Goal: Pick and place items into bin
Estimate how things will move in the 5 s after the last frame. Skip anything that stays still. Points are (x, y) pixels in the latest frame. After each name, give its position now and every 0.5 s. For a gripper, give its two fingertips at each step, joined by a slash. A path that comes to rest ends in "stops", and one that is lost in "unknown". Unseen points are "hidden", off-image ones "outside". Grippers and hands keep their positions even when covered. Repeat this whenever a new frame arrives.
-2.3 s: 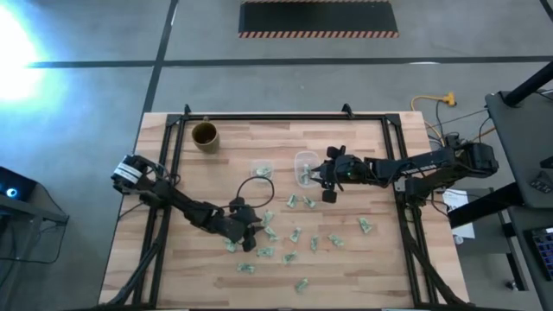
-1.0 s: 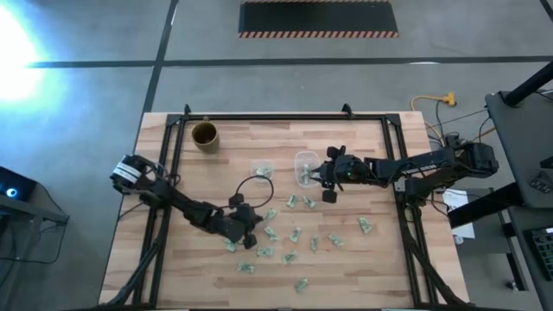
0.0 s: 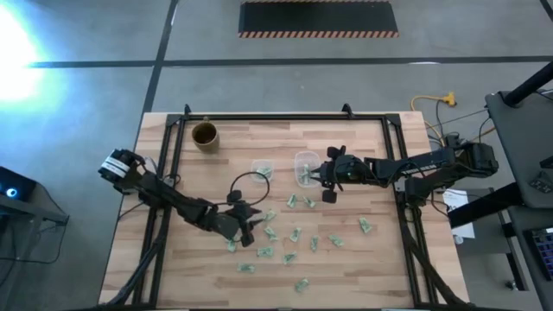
green wrapped candy: (270, 216) (270, 216) (270, 216) (270, 218) (270, 219) (269, 207) (267, 190) (266, 173) stops
robot's left gripper: (261, 212)/(263, 219) (263, 213)/(266, 222) (264, 214)/(267, 223) (265, 218)/(265, 218) (265, 218)/(265, 218) (267, 212)/(267, 212) (261, 178)/(261, 178) (261, 169)/(261, 169) (257, 168)/(258, 170) stops
robot's right gripper: (311, 177)/(311, 173) (310, 177)/(311, 173) (310, 177)/(311, 173) (310, 177)/(311, 173) (310, 176)/(311, 173) (310, 176)/(311, 173) (310, 176)/(311, 173) (310, 176)/(311, 173) (310, 176)/(311, 173) (309, 187)/(309, 184) (317, 211)/(317, 208)

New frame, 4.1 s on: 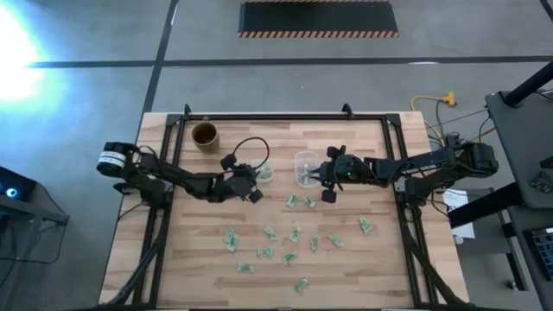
robot's right gripper: (310, 176)/(311, 173) (309, 191)/(309, 187) (321, 213)/(321, 210) (348, 225)/(349, 222) (367, 228)/(369, 225) (361, 227)/(365, 218) (362, 223)/(368, 214) (360, 225)/(366, 217) (359, 222)/(360, 219) (355, 221)/(355, 221) (357, 224)/(359, 217)

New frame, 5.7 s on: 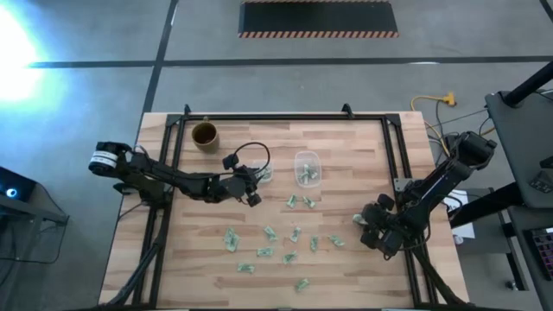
green wrapped candy: (360, 220) (360, 220) (358, 218) (346, 208) (330, 189) (319, 171) (315, 161) (314, 161) (307, 164) stops
robot's left gripper: (259, 169)/(262, 174) (259, 169)/(262, 174) (259, 169)/(262, 174) (259, 169)/(262, 174) (261, 170)/(264, 176) (260, 171)/(263, 176) (260, 171)/(263, 176) (260, 170)/(263, 176) (261, 171)/(264, 176) (261, 171)/(264, 176) (263, 190)/(264, 196)
robot's right gripper: (359, 223)/(363, 214) (360, 221)/(361, 218) (358, 219)/(358, 218) (345, 207)/(345, 207) (335, 187)/(335, 187) (316, 172)/(316, 172) (315, 162)/(315, 162) (315, 162)/(315, 162) (308, 165)/(308, 165) (306, 165)/(307, 163) (306, 172)/(307, 165)

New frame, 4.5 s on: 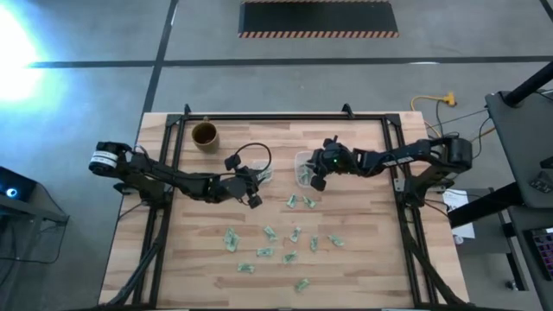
green wrapped candy: (229, 236) hidden hidden hidden (230, 236) (233, 240) (235, 242) (236, 242) (237, 242) (237, 241) (247, 210)
robot's left gripper: (261, 171)/(264, 176) (263, 190)/(264, 196) (248, 223)/(249, 229) (235, 233)/(236, 238) (226, 227)/(228, 232) (232, 232)/(234, 237) (235, 237)/(237, 242) (237, 240)/(239, 245) (236, 240)/(236, 242) (237, 239)/(237, 239) (248, 208)/(248, 208)
robot's right gripper: (306, 165)/(307, 163) (306, 172)/(307, 165) (309, 186)/(308, 179) (309, 192)/(308, 185) stops

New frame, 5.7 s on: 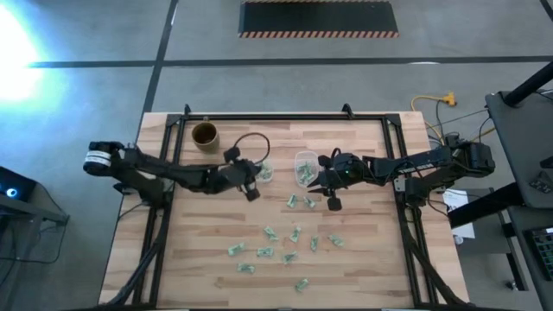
robot's left gripper: (261, 167)/(261, 168) (261, 165)/(261, 165) (265, 166)/(265, 166) (264, 165)/(265, 167) (264, 165)/(267, 171) (260, 178)/(262, 184) stops
robot's right gripper: (308, 191)/(307, 188) (308, 191)/(307, 188) (308, 191)/(307, 188) (308, 191)/(308, 188) (309, 193)/(308, 190) (312, 213)/(311, 210) (314, 205)/(314, 201) (312, 211)/(314, 204) (309, 213)/(311, 203) (308, 210)/(310, 203) (309, 206)/(309, 206)

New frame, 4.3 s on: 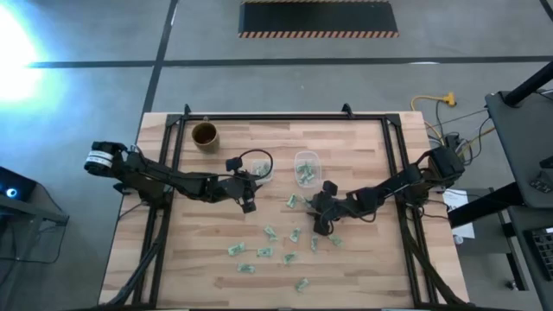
green wrapped candy: (308, 203) (308, 206) (308, 209) (309, 198) (311, 178) (311, 165) stops
robot's left gripper: (259, 177)/(262, 183) (259, 177)/(262, 183) (259, 177)/(261, 183) (259, 177)/(261, 184) (259, 177)/(261, 184) (259, 178)/(262, 184) (259, 178)/(262, 184) (260, 178)/(262, 184) (262, 186)/(263, 193) (261, 217)/(261, 225) (268, 223)/(267, 230)
robot's right gripper: (307, 212)/(310, 203) (309, 207)/(309, 205) (309, 209)/(309, 209) (306, 211)/(306, 211) (311, 177)/(311, 177) (312, 168)/(312, 168) (310, 169)/(311, 166) (308, 182)/(309, 174) (317, 205)/(318, 199) (322, 216)/(321, 210) (322, 216)/(322, 211)

